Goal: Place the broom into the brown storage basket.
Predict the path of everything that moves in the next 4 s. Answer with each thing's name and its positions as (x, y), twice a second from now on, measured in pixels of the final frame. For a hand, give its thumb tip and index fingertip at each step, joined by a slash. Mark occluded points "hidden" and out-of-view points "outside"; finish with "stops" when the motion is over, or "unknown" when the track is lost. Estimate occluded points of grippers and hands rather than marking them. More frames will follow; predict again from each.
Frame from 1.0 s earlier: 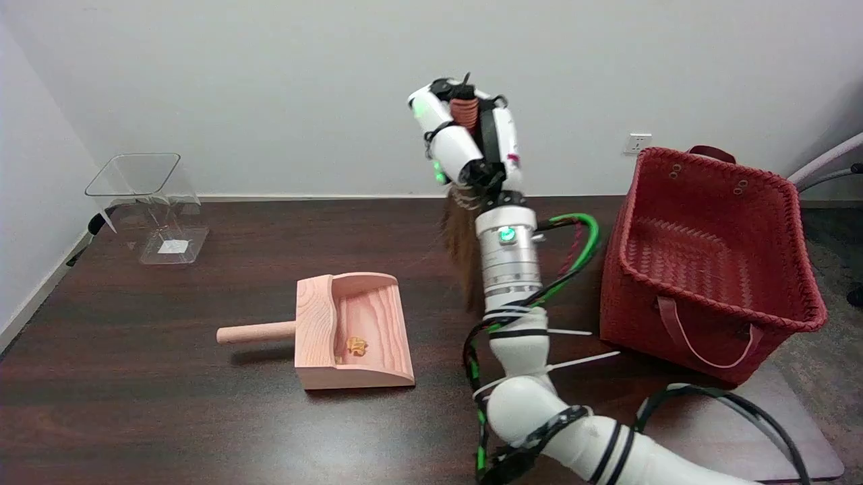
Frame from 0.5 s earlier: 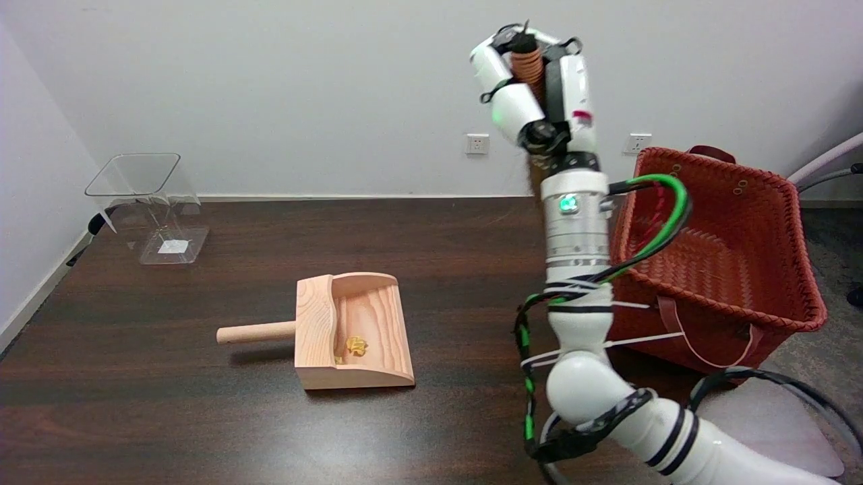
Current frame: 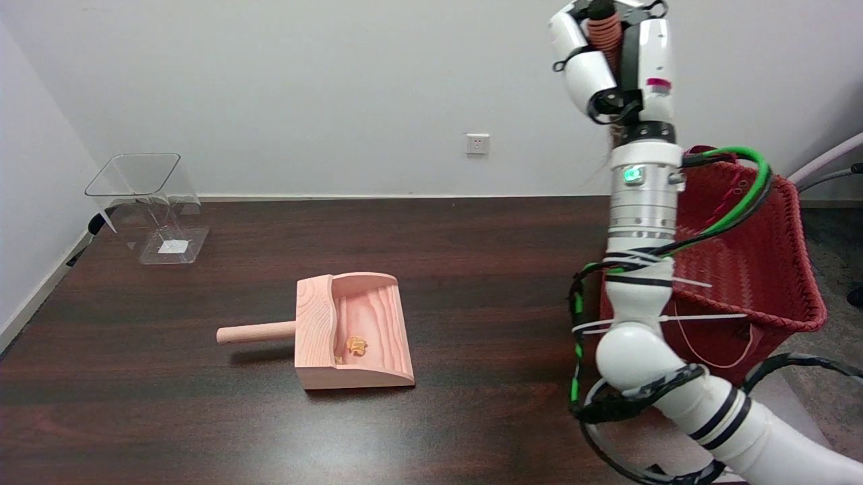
small brown broom: (622, 127) (669, 138) (680, 166) (677, 197) (663, 218) (653, 231) (653, 241) stops
white five-fingered robot hand: (556, 20)/(580, 8) (612, 30)/(635, 20) (629, 62)/(651, 53) (630, 96)/(650, 88) (614, 120)/(634, 113) (591, 130)/(615, 121) (564, 136)/(603, 116) (600, 123)/(651, 71) (623, 105)/(676, 54)

